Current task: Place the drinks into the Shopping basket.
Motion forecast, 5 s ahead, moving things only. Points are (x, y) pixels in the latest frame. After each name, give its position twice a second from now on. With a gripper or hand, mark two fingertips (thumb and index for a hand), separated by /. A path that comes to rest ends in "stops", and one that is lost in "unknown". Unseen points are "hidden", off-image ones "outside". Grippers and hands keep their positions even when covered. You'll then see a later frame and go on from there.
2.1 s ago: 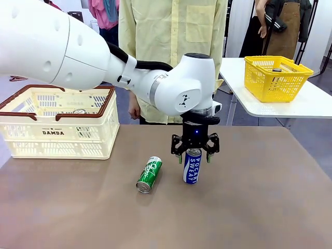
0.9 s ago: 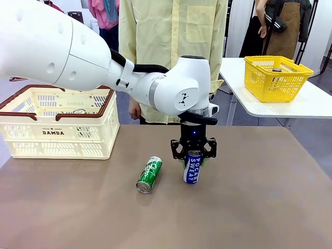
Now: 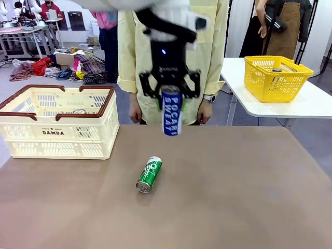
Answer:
blue Pocari Sweat can: (172, 110) (173, 112) (153, 78) (76, 70) (41, 68) (37, 77) (40, 92) (47, 107) (51, 113) (53, 116) hidden
robot's left gripper: (185, 117)/(164, 115) (183, 113)/(162, 112) (162, 77)/(143, 80) (70, 56)/(55, 62) (37, 61)/(22, 71) (50, 71)/(35, 77) (45, 91)/(30, 92) (54, 110)/(41, 110) (60, 115)/(47, 115) (62, 118)/(49, 118) (67, 108)/(46, 108)

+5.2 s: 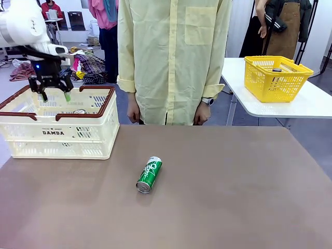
blue Pocari Sweat can: (275, 81) (275, 81) (275, 81) (275, 81) (275, 81) (275, 81) (275, 81) (275, 81) (286, 37) (238, 105) (201, 164)
hand on the left: (139, 121)/(135, 123) (140, 122)/(136, 123) (142, 122)/(138, 124) (147, 123)/(142, 125) (153, 124)/(148, 126) (171, 123)/(166, 128) (168, 124)/(163, 128) (166, 125)/(161, 128) (158, 124)/(153, 127) (142, 121)/(138, 124) outside
hand on the right: (195, 123)/(198, 125) (196, 123)/(200, 125) (198, 122)/(201, 124) (201, 119)/(204, 121) (206, 115)/(209, 117) (220, 89)/(226, 91) (266, 56)/(274, 54) (271, 71)/(280, 70) (281, 30)/(293, 23) (229, 101)/(237, 112) (192, 158)/(199, 176)
robot's left gripper: (68, 100)/(48, 101) (50, 44)/(37, 63) outside/(1, 79) outside/(2, 91) outside/(5, 91) outside/(5, 91) outside/(5, 91) (71, 56)/(65, 86) (135, 148)/(113, 150) (136, 153)/(114, 153) (156, 147)/(131, 150)

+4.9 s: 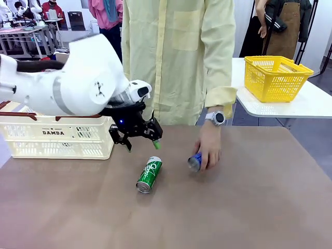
green soda can: (149, 175) (149, 175) (149, 175) (149, 175) (149, 175) (149, 175) (148, 175) (148, 175) (147, 175) (145, 175) (146, 162)
blue Pocari Sweat can: (202, 159) (197, 183) (197, 184) stops
hand on the right: (195, 153)/(203, 171) (183, 179)/(182, 196) (191, 160)/(196, 174) (203, 131)/(210, 135) (208, 120)/(211, 123) (203, 122)/(207, 124) (201, 121)/(204, 124) (199, 121)/(202, 123) (197, 120)/(200, 122) (194, 122)/(197, 124) (194, 122)/(197, 125)
robot's left gripper: (157, 148)/(132, 150) (102, 127)/(80, 136) (34, 142)/(23, 155) (90, 155)/(69, 161) (160, 160)/(135, 160) (158, 163)/(135, 160) (162, 174)/(139, 170) (161, 176)/(139, 171) (159, 177)/(141, 172) (157, 173)/(143, 170) (153, 165)/(139, 165)

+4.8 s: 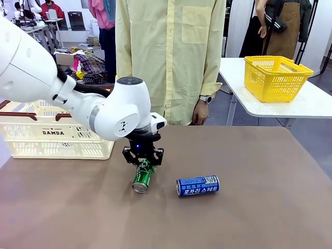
green soda can: (143, 175) (150, 142) (138, 122) (141, 124) (111, 84) (63, 63) (75, 80) (77, 81) (86, 95) (88, 106) (89, 112)
robot's left gripper: (154, 172)/(140, 170) (160, 141)/(145, 143) (157, 116)/(141, 124) (159, 119)/(143, 126) (134, 83)/(119, 90) (76, 61)/(62, 65) (86, 80)/(72, 83) (85, 77)/(70, 80) (97, 94)/(84, 95) (99, 107)/(87, 107) (99, 113)/(87, 112)

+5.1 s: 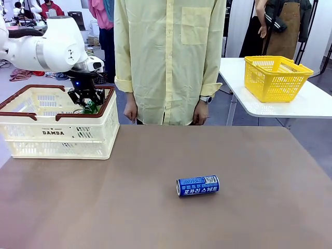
green soda can: (89, 113) (88, 133) stops
robot's left gripper: (99, 113)/(88, 112) (102, 112)/(85, 111) (102, 104)/(82, 105) (92, 80)/(75, 84) (41, 18)/(39, 47) (3, 37)/(16, 68) outside/(10, 59) outside/(10, 60) outside/(10, 60) (60, 22)/(60, 55) (170, 99)/(152, 108)

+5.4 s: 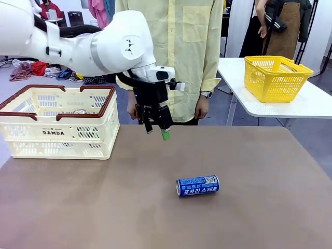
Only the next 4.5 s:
blue Pocari Sweat can: (198, 186) (198, 186) (198, 186) (198, 186) (198, 186) (198, 186) (198, 185) (198, 183) (199, 181) (203, 150)
robot's left gripper: (167, 140)/(152, 134) (167, 139)/(152, 133) (205, 174)/(197, 153) (208, 189)/(203, 165) (208, 188)/(204, 165) (196, 193)/(195, 173) (197, 199)/(196, 181) (201, 197)/(201, 185) (204, 195)/(204, 187) (210, 166)/(209, 159)

